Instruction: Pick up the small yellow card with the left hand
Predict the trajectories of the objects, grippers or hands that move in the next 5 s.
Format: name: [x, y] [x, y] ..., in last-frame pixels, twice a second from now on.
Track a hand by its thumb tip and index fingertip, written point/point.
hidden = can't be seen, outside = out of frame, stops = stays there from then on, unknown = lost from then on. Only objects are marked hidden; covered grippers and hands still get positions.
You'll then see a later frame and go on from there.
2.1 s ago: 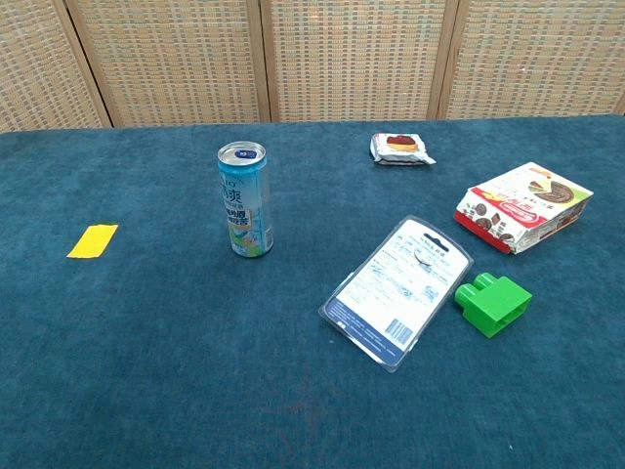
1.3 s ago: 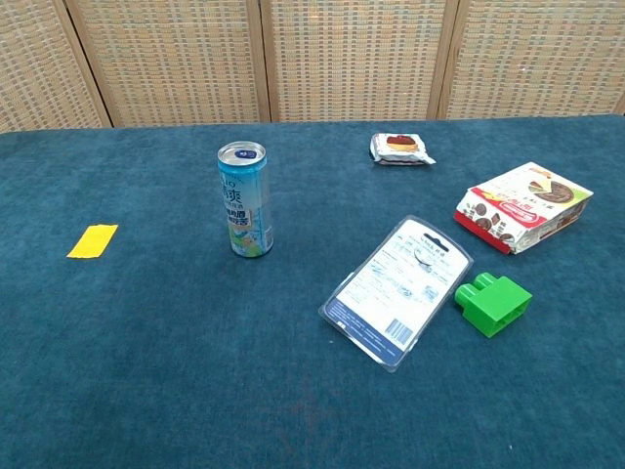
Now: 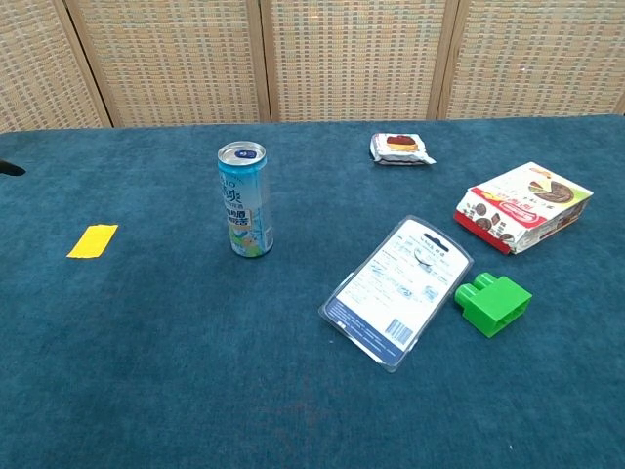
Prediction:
left robot hand: [0, 262]/[23, 172] [37, 265]/[73, 182] [56, 261]/[89, 184] [67, 260]/[100, 186] [77, 263]/[109, 191] [82, 260]/[114, 190] [87, 257]/[118, 190] [85, 233]/[113, 175] [79, 234]/[100, 196] [70, 243]/[83, 229] [75, 253]/[87, 231]

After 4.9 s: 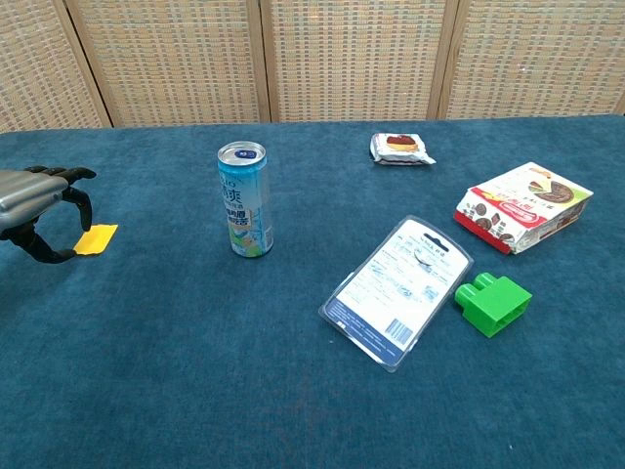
small yellow card: [94, 239] [94, 239] [94, 239] [94, 239] [94, 239] [95, 239] [95, 238] [95, 237] [95, 237] [93, 231] [90, 224]
left robot hand: [74, 252]/[87, 230] [76, 256]/[89, 235] [80, 258]/[92, 238] [81, 258]/[93, 238] [83, 255]/[93, 237] [83, 254]/[90, 241] [82, 249]/[88, 242] [82, 247]/[85, 242] [80, 246]/[82, 242] [78, 233]/[80, 227] [78, 221]/[80, 215]

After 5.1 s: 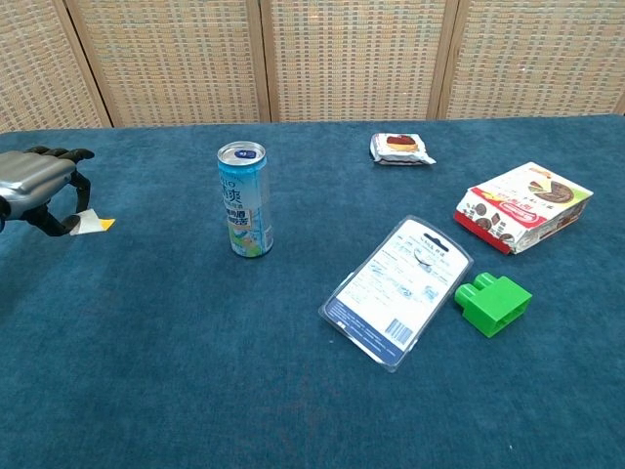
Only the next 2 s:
small yellow card: [90, 223] [89, 207] [86, 191] [78, 201] hidden
left robot hand: [78, 219]/[80, 213] [78, 198]/[80, 193] [72, 183]/[77, 170] [69, 186]/[80, 147] outside

